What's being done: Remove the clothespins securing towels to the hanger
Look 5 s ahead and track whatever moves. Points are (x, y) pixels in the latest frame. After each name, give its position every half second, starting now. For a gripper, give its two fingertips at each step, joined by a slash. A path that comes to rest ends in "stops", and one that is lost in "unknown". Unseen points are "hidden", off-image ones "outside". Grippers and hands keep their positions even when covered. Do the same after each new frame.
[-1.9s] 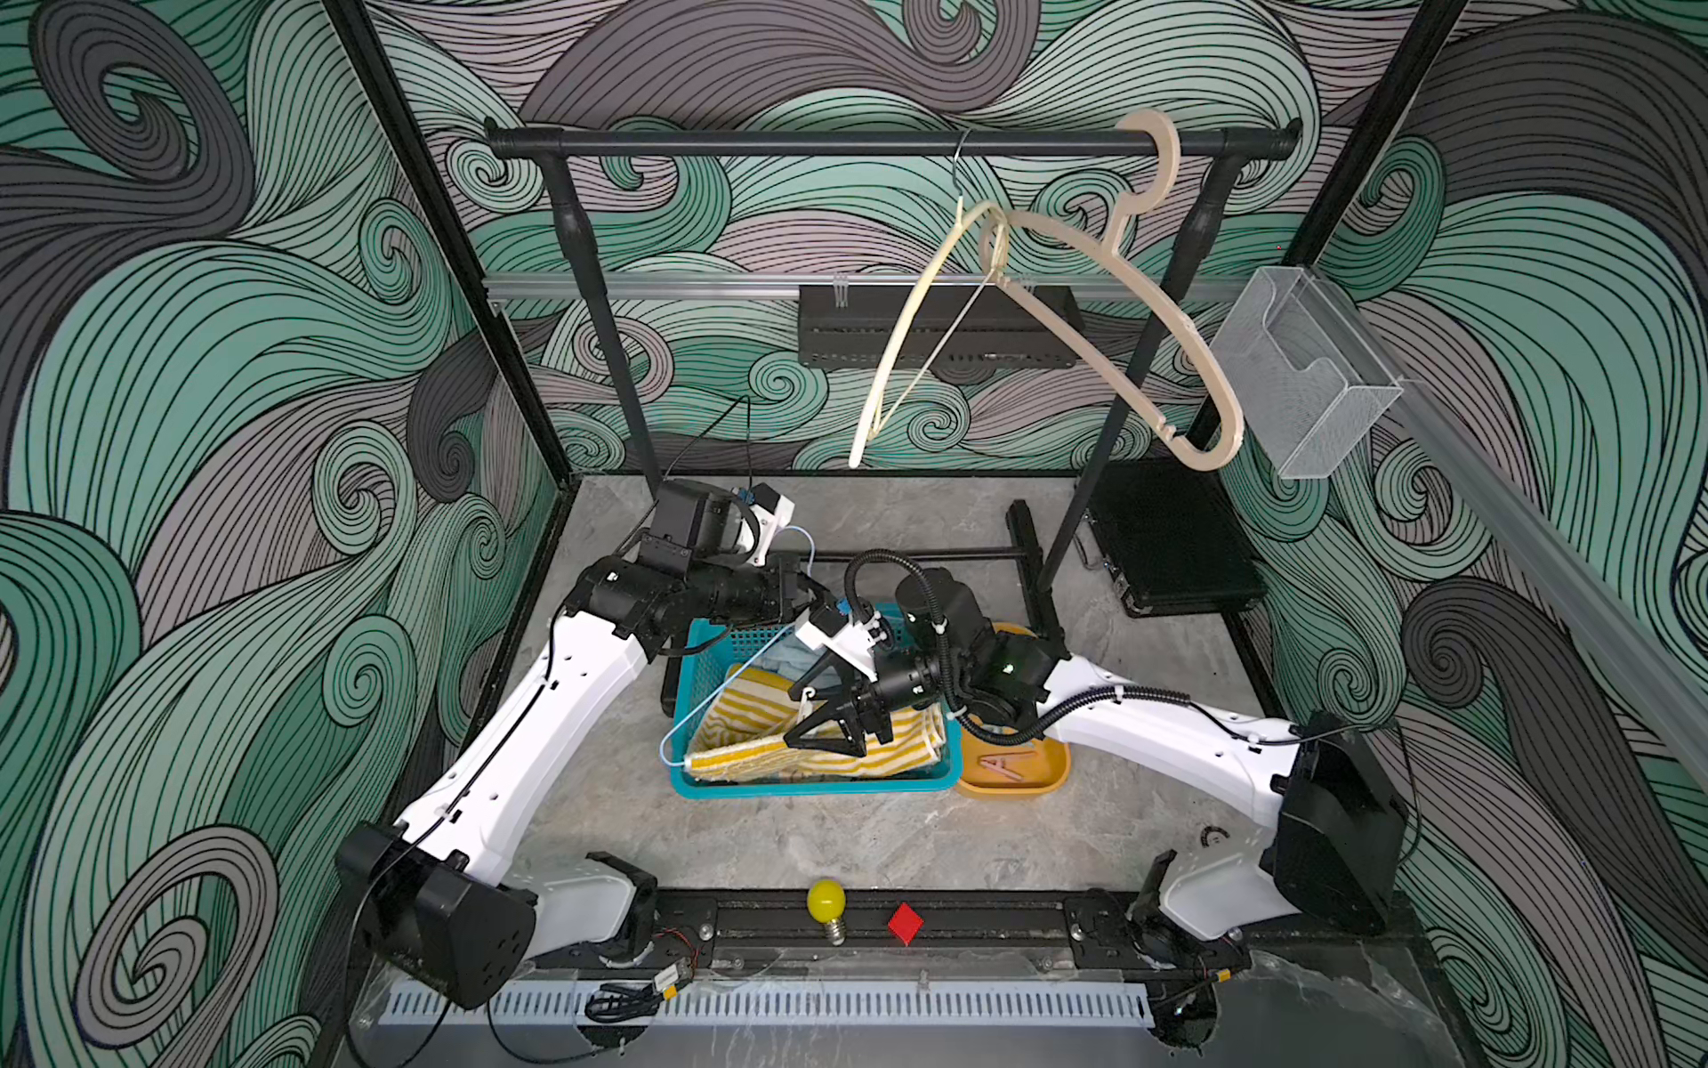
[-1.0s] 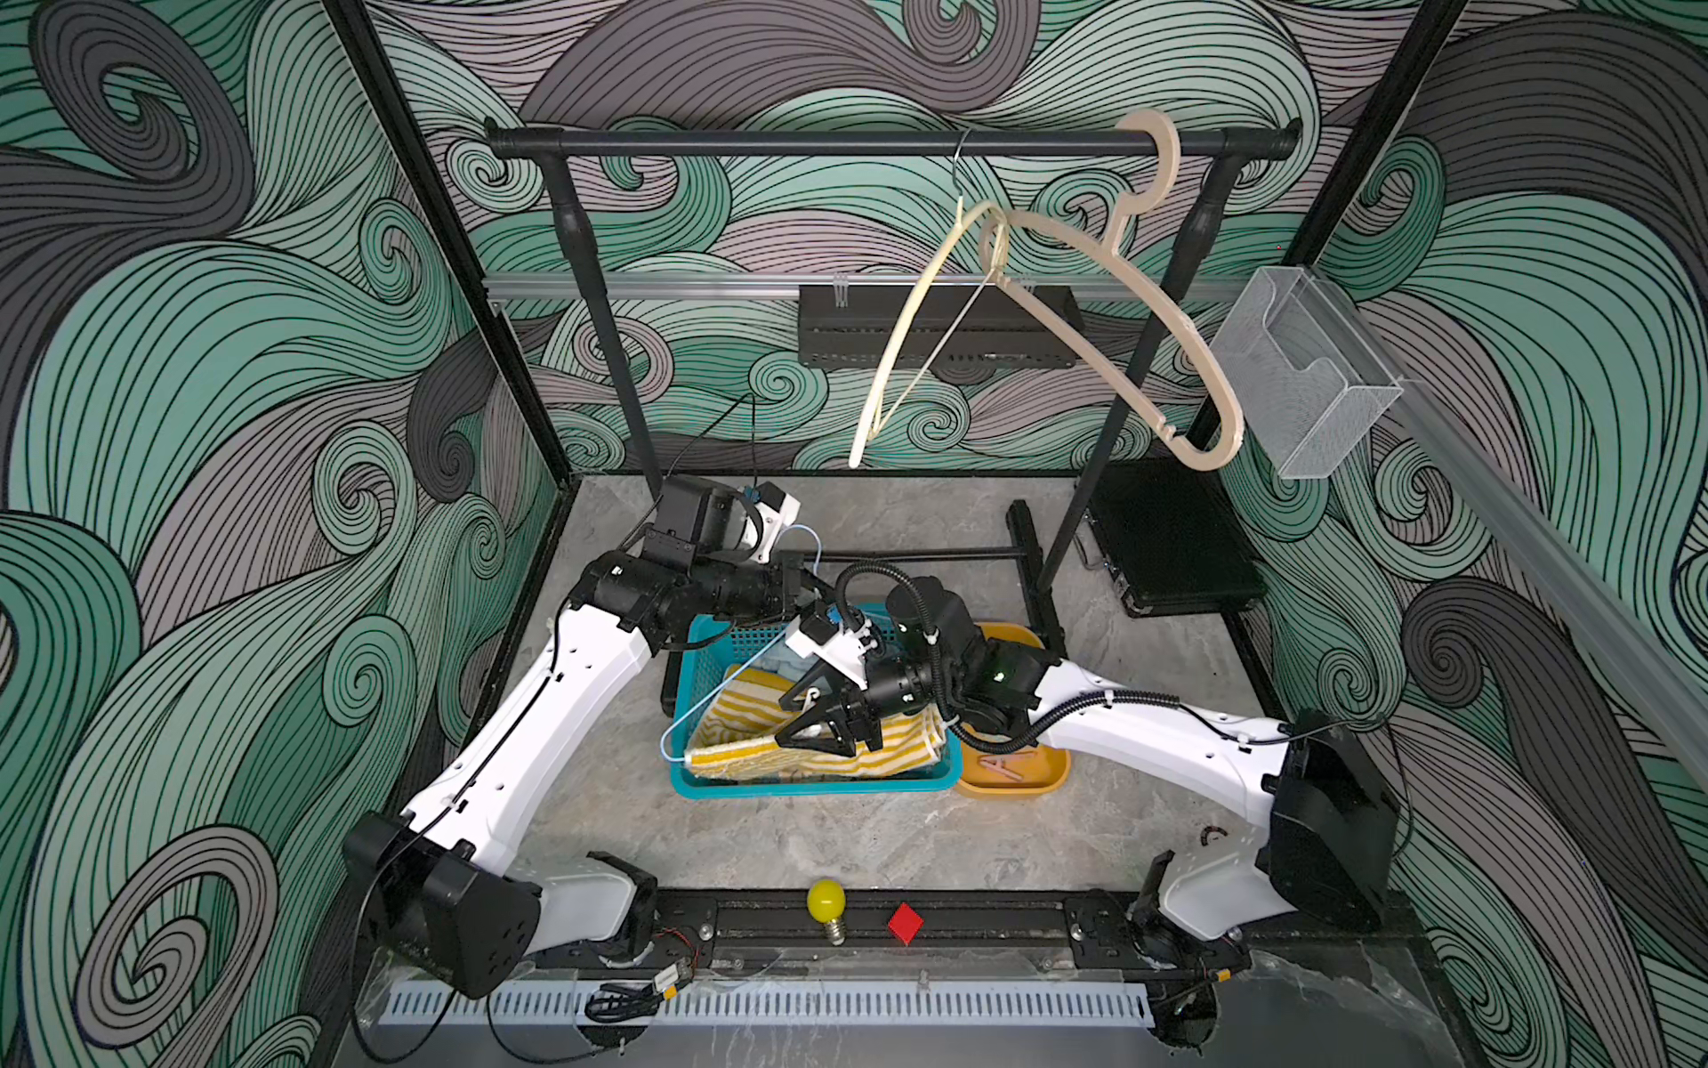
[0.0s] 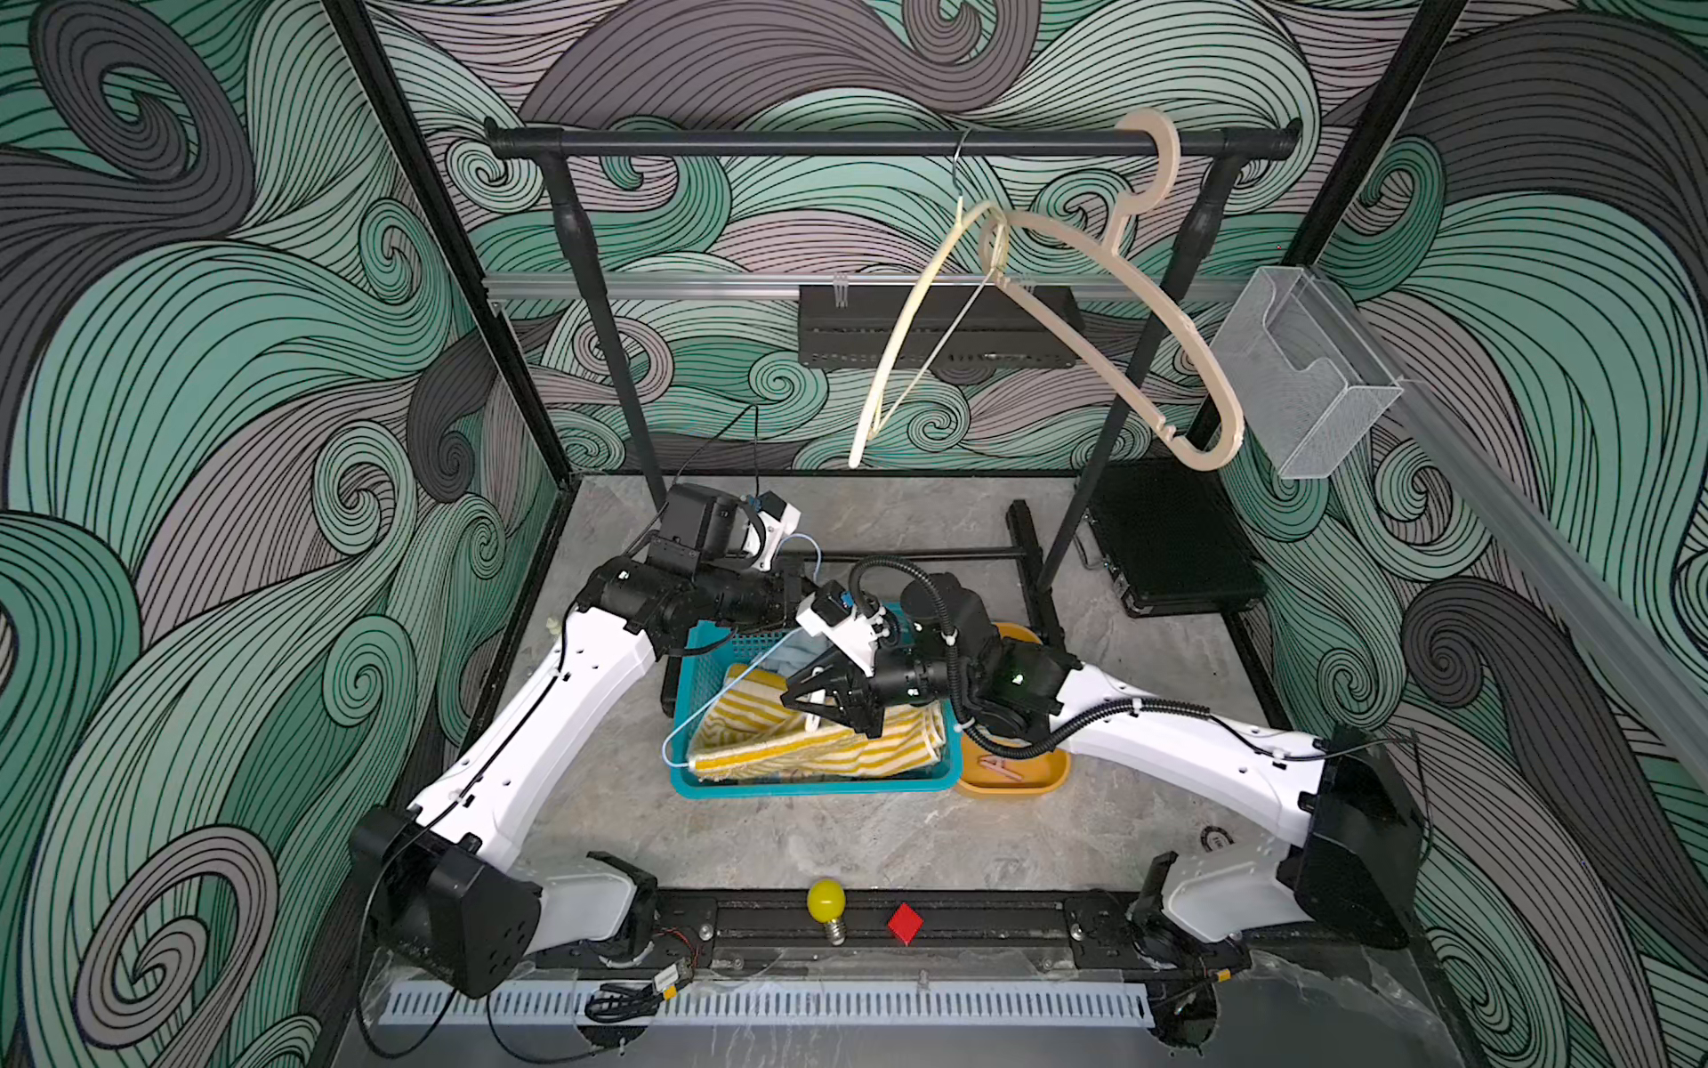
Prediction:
light blue wire hanger: (779, 676) (774, 670) (771, 659) (770, 649) (763, 635) (758, 624) (754, 624) (745, 630) (737, 635) (713, 633) (689, 631)
yellow and white striped towel: (817, 732) (819, 730) (824, 721) (827, 712) (833, 705) (838, 698) (836, 695) (830, 689) (825, 684) (875, 665) (925, 647)
white clothespin: (811, 718) (869, 684) (957, 683) (1002, 722) (1011, 745) (1020, 748) (1020, 748) (1020, 748) (1020, 748) hidden hidden
robot's left gripper: (830, 605)/(832, 605) (817, 608)/(819, 608) (792, 583)/(793, 583) (789, 580)/(790, 580) (779, 572)/(781, 572) (774, 551)/(776, 550) (775, 551)/(777, 551) (770, 550)/(772, 549) (742, 568)/(744, 568) (724, 572)/(726, 571) (700, 566)/(702, 565)
robot's right gripper: (784, 698)/(788, 687) (817, 658)/(823, 647) (965, 643)/(976, 638) (992, 683)/(1012, 680) (954, 664)/(997, 655) (901, 628)/(927, 618) (897, 620)/(921, 611) (903, 617)/(904, 616) (923, 611)/(924, 610) (1003, 562)/(1004, 560) (1039, 484)/(1040, 483)

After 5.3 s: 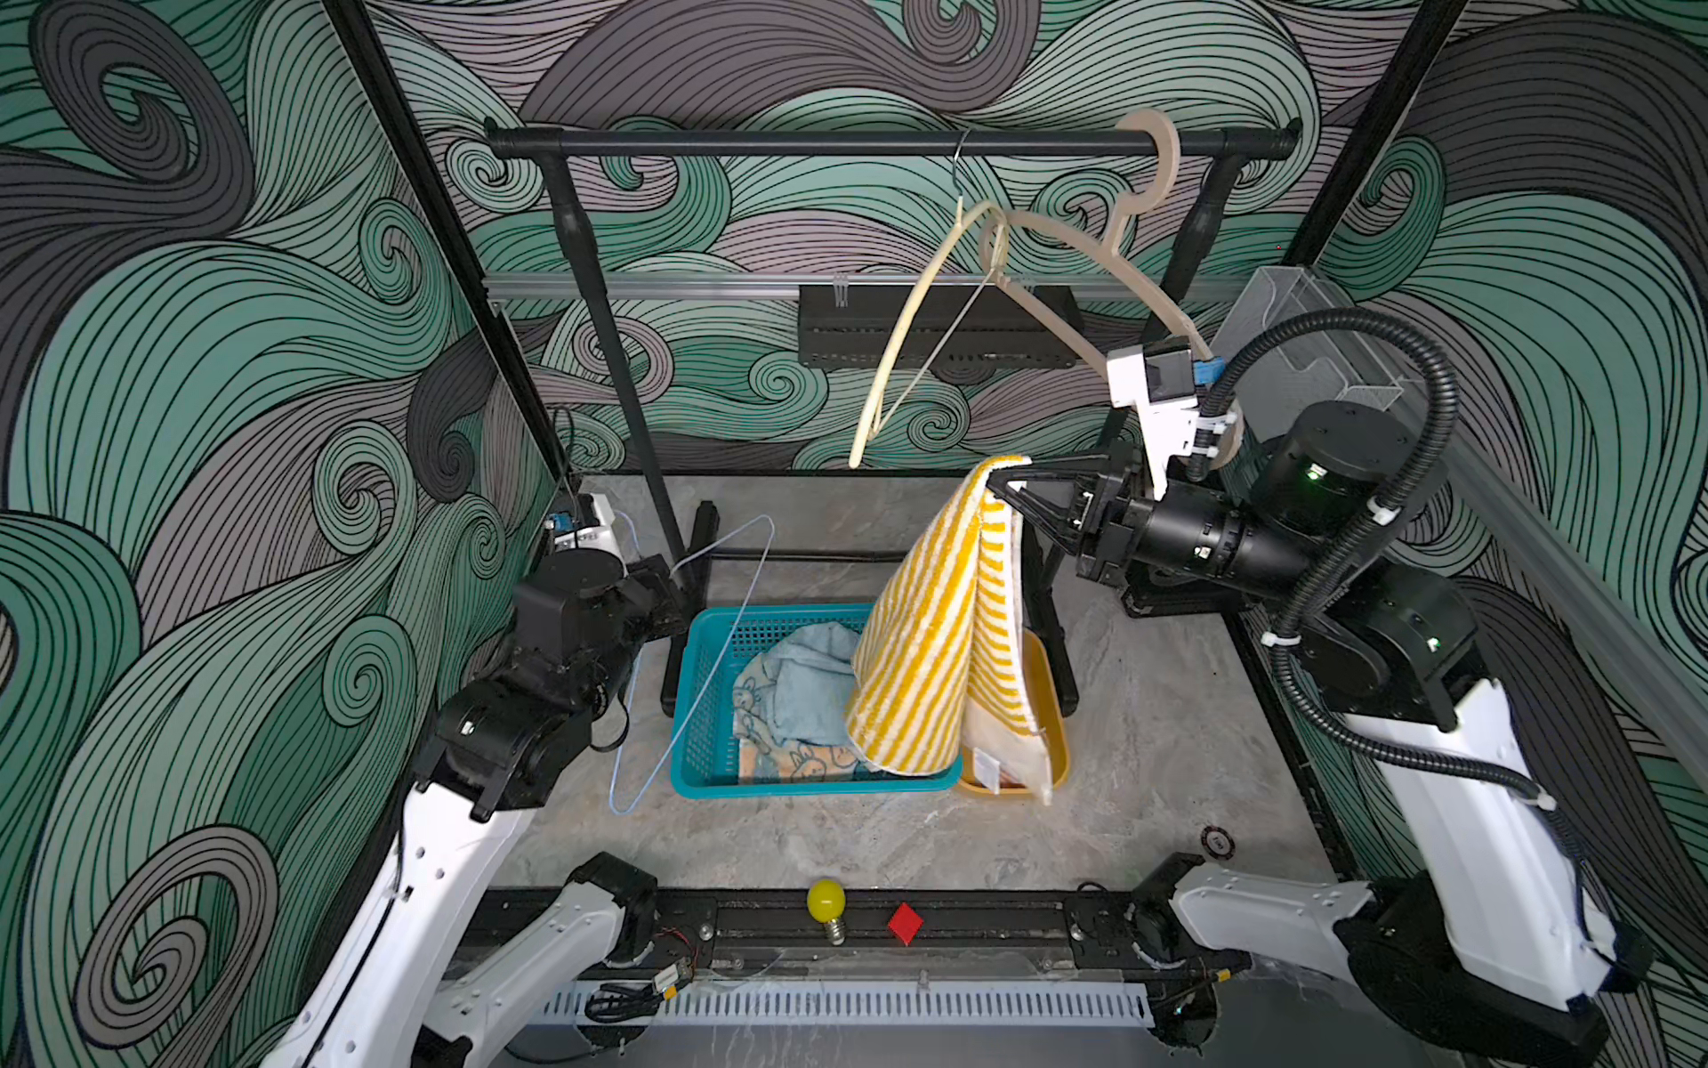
light blue wire hanger: (675, 630) (633, 657) (601, 684) (588, 681) (591, 680) (622, 676) (657, 674) (691, 677) (744, 684) (799, 687) (809, 683)
yellow and white striped towel: (955, 635) (888, 640) (854, 649) (809, 654) (795, 668) (805, 698) stops
robot's left gripper: (657, 562)/(659, 562) (609, 586)/(611, 586) (576, 595)/(578, 594) (554, 600)/(556, 599) (551, 601)/(554, 600) (607, 591)/(610, 591) (665, 594)/(667, 594) (699, 597)/(700, 597) (761, 594)/(763, 594) (811, 608)/(812, 609) (816, 605)/(817, 606)
robot's right gripper: (989, 475)/(989, 474) (894, 479)/(895, 478) (792, 540)/(793, 539) (714, 541)/(714, 541) (720, 574)/(721, 573) (808, 633)/(809, 633) (874, 704)/(876, 703) (877, 703)/(908, 685) (962, 676)/(982, 644) (986, 674)/(995, 640) (974, 645)/(973, 630)

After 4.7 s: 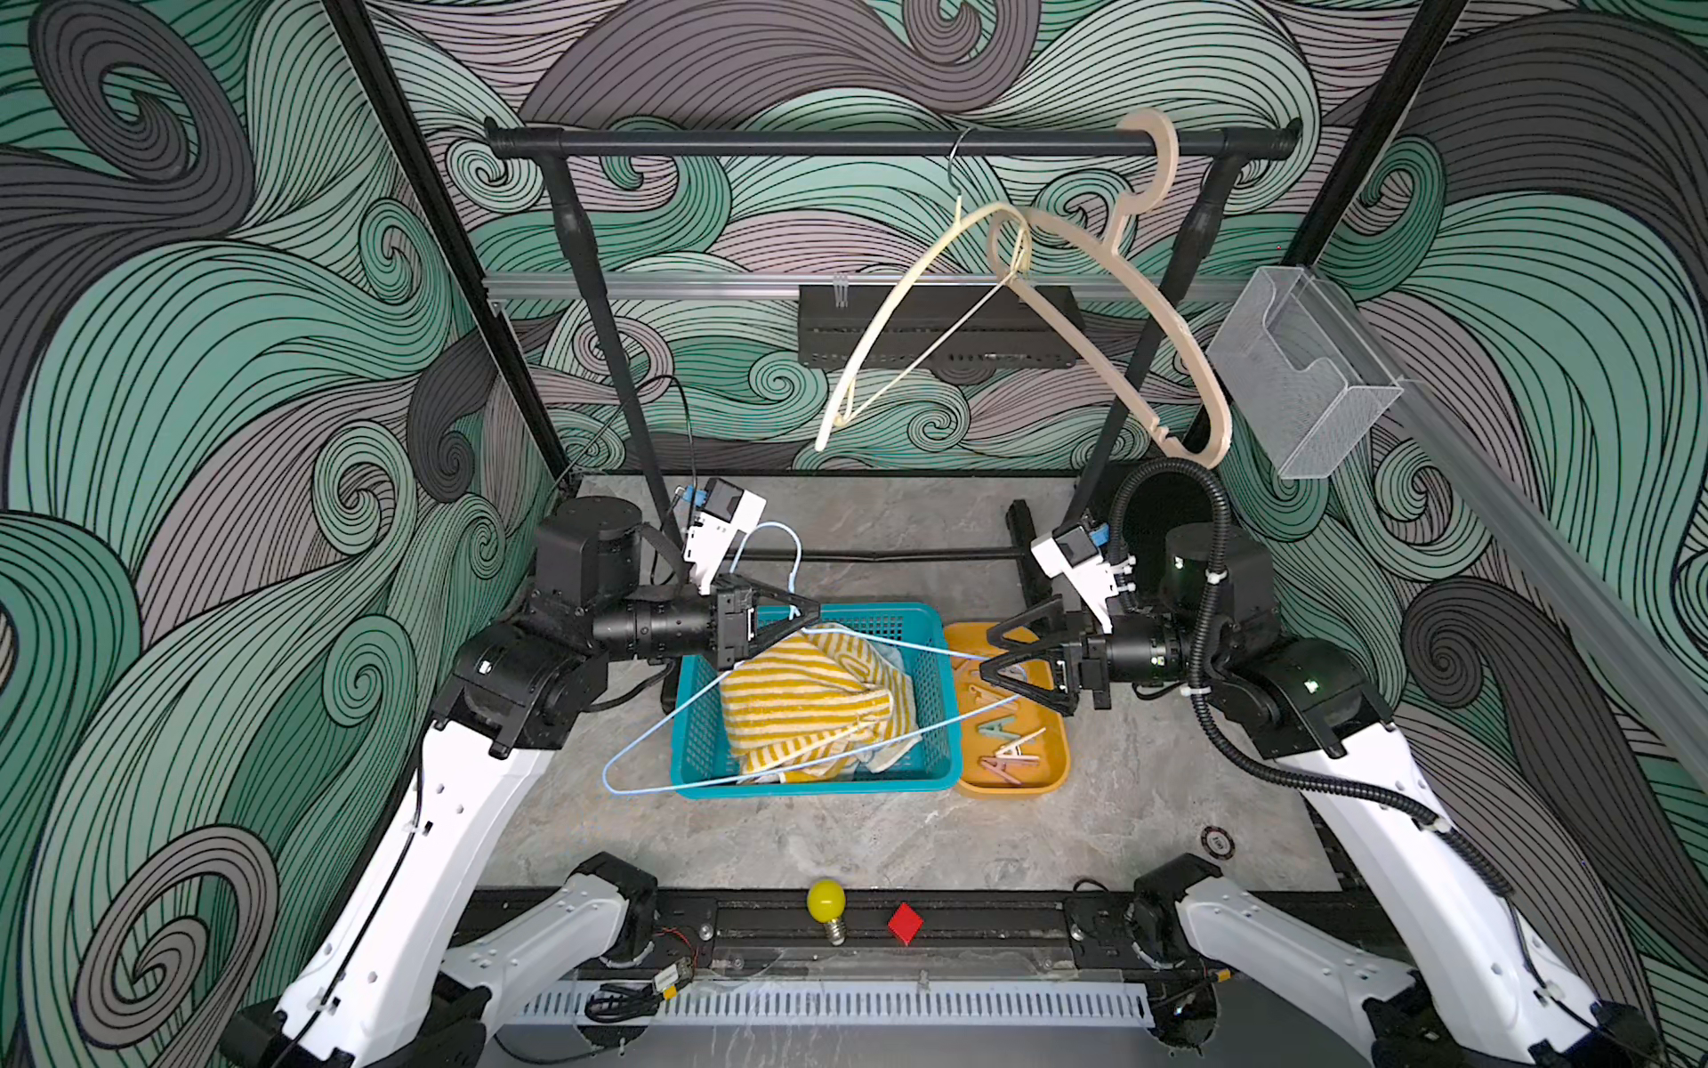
light blue wire hanger: (806, 689) (810, 680) (809, 672) (816, 649) (812, 569) (803, 472) (781, 364) (750, 316) (752, 289) (756, 274) (744, 289)
robot's left gripper: (814, 610)/(816, 610) (816, 604)/(817, 605) (816, 593)/(817, 593) (795, 580)/(821, 585) (676, 593)/(726, 605) (641, 609)/(696, 619) (660, 595)/(715, 602) (674, 597)/(728, 604) stops
robot's right gripper: (981, 669)/(987, 638) (970, 641)/(967, 626) (956, 639)/(955, 627) (955, 617)/(954, 616) (960, 591)/(960, 590) (906, 505)/(908, 504) (885, 385)/(887, 384) (830, 344)/(833, 343) (828, 323)/(831, 322) (825, 325)/(827, 324) (808, 355)/(814, 353)

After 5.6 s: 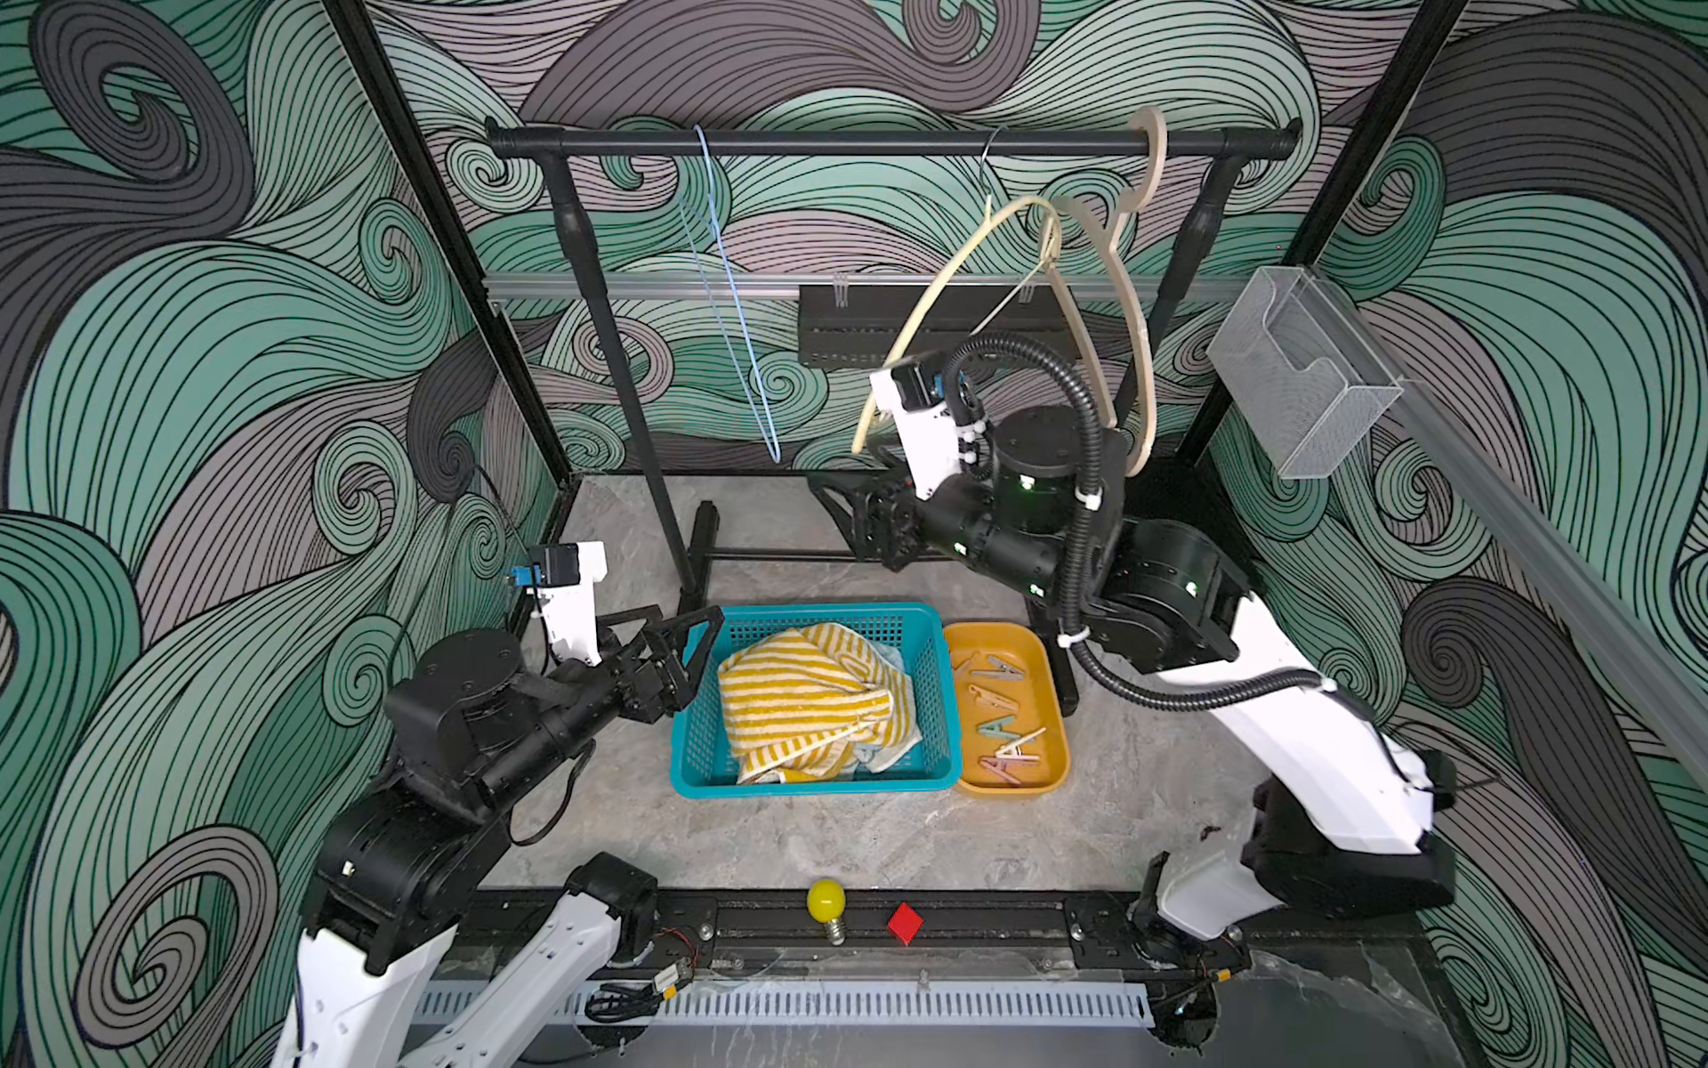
cream hanger with metal hook: (958, 299) (962, 305) (966, 311) (972, 314) (979, 312) stops
robot's left gripper: (664, 608)/(720, 610) (637, 624)/(702, 614) (615, 641)/(685, 628) (605, 648)/(670, 636) (608, 618)/(668, 607) (616, 604)/(671, 595) (632, 628)/(686, 623) (630, 616)/(688, 611) stops
robot's right gripper: (812, 479)/(866, 444) (966, 627)/(1016, 594) (1067, 606)/(1133, 607) (1085, 619)/(1149, 626) (1065, 613)/(1125, 615) (1054, 609)/(1111, 607) stops

